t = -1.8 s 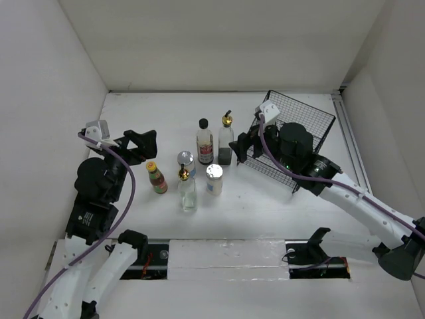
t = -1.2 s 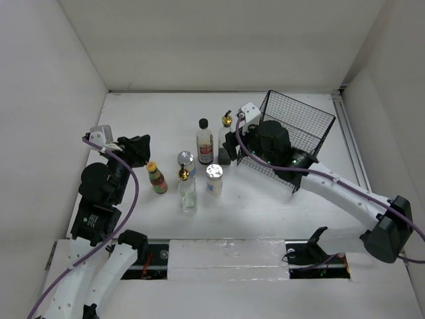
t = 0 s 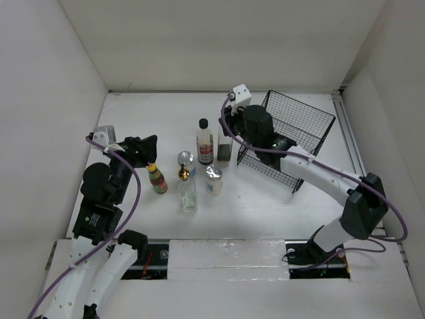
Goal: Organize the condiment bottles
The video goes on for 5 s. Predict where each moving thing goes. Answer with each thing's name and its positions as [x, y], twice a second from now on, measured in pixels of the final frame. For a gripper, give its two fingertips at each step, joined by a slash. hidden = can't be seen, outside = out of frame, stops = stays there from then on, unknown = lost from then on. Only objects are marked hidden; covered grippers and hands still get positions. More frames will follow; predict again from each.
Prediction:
gold-spout bottle with dark liquid: [226, 137] [257, 80] [282, 76] [287, 84] [282, 98] [277, 110] stops
black-capped bottle with red label: [205, 143] [205, 143] [205, 143] [205, 143] [205, 143] [205, 143] [205, 143] [205, 143] [205, 142] [205, 132] [233, 108]
robot's right gripper: [221, 117]/[229, 113] [259, 49]/[270, 47] [288, 38]/[299, 38] [291, 45]/[302, 45] [283, 71]/[292, 71] [277, 86]/[286, 86] [272, 75]/[294, 76] [212, 108]/[229, 95] [195, 128]/[206, 117] [196, 124]/[202, 119] [231, 64]/[239, 59]

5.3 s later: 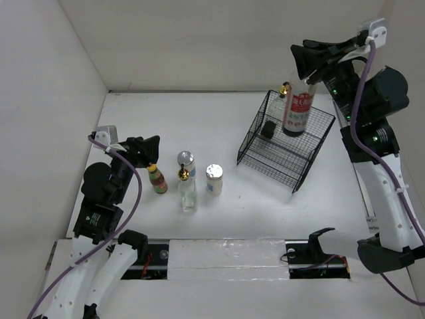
black-capped bottle with red label: [299, 101] [312, 104] [315, 104] [314, 111] [309, 123] [304, 128] stops
silver-lidded white shaker: [214, 179] [214, 179] [214, 179] [214, 179] [214, 179] [214, 179] [214, 179] [214, 179] [214, 179] [215, 176] [227, 152]
robot's right gripper: [294, 43]/[305, 39] [324, 61]/[334, 61] [325, 67]/[335, 68] [329, 66]/[339, 67] [317, 96]/[326, 97] [309, 101]/[318, 102] [303, 92]/[323, 94] [230, 127]/[242, 118] [212, 175]/[225, 157] [209, 182]/[220, 167] [223, 154]/[235, 144]

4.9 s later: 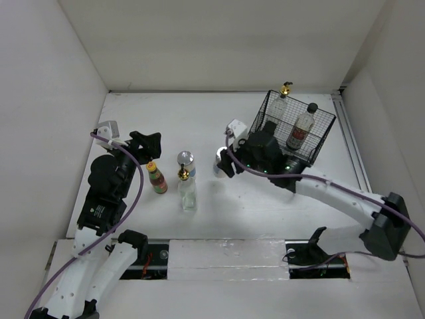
silver-lidded white shaker: [221, 162] [250, 137] [272, 124] [270, 134] [266, 139] [267, 137] [267, 136] [267, 136] [267, 136] hidden [267, 136]
clear gold-spout bottle: [187, 191] [187, 191] [187, 191] [187, 191] [187, 191] [187, 191] [187, 191] [187, 190] [197, 176] [244, 140] [296, 126]
robot's right gripper: [218, 163]/[229, 152] [263, 115]/[280, 111] [270, 117]/[286, 115] [261, 131]/[276, 129] [254, 124]/[276, 119] [210, 167]/[219, 147] [186, 195]/[190, 172] [174, 179]/[180, 163] [178, 174]/[182, 165] [248, 106]/[257, 100] [300, 93]/[311, 92]

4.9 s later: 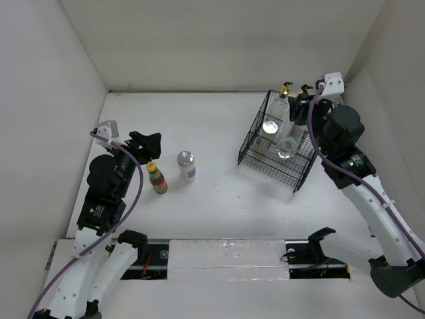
clear gold-spout bottle: [293, 128] [307, 122] [308, 126] [304, 135] [302, 137] [300, 139] stops
silver-lidded shaker with blue label: [187, 166] [187, 166] [187, 166] [187, 166] [187, 166] [187, 166] [187, 166] [187, 166] [189, 164] [207, 155] [250, 142]
robot's left gripper: [140, 137]/[158, 133] [141, 137]/[159, 133] [142, 137]/[160, 133] [142, 137]/[160, 133] [143, 137]/[161, 133] [142, 137]/[162, 133] [141, 137]/[160, 133] [138, 137]/[157, 132] [137, 137]/[157, 133] [139, 137]/[158, 133] [151, 137]/[170, 135]
robot's right gripper: [290, 95]/[301, 93] [310, 91]/[321, 91] [311, 94]/[322, 94] [319, 105]/[328, 109] [308, 124]/[317, 128] [297, 119]/[322, 128] [269, 102]/[274, 101] [187, 174]/[199, 156] [179, 167]/[188, 155] [202, 141]/[215, 131] [247, 134]/[262, 128]

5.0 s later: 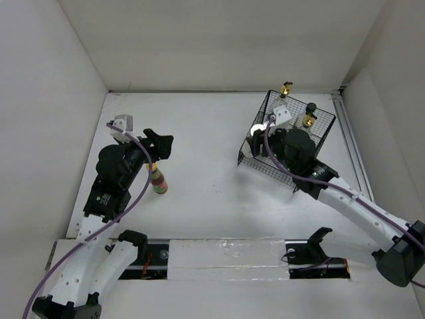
yellow-capped sauce bottle: [157, 179] [157, 179] [157, 179] [157, 179] [157, 179] [157, 179] [157, 179] [195, 155] [276, 141] [288, 149] [290, 159]
robot's left gripper: [152, 138]/[171, 136] [157, 138]/[176, 138] [157, 138]/[176, 138] [151, 138]/[170, 136] [123, 141]/[144, 131] [111, 146]/[131, 132] [110, 147]/[130, 133] [127, 140]/[149, 131] [148, 139]/[171, 135] stops
robot's right gripper: [248, 136]/[263, 129] [252, 135]/[268, 130] [250, 140]/[267, 135] [249, 128]/[261, 123] [170, 187]/[178, 165] [152, 182]/[161, 161] [144, 170]/[148, 163] [185, 146]/[190, 138] [276, 120]/[287, 116] [290, 126]/[301, 125] [287, 135]/[297, 134]

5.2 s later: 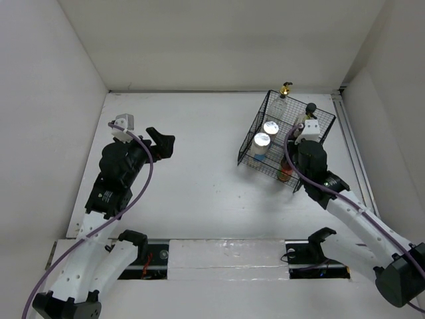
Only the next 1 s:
robot's right gripper: [286, 145]/[295, 145] [282, 140]/[307, 141] [275, 127]/[300, 119]

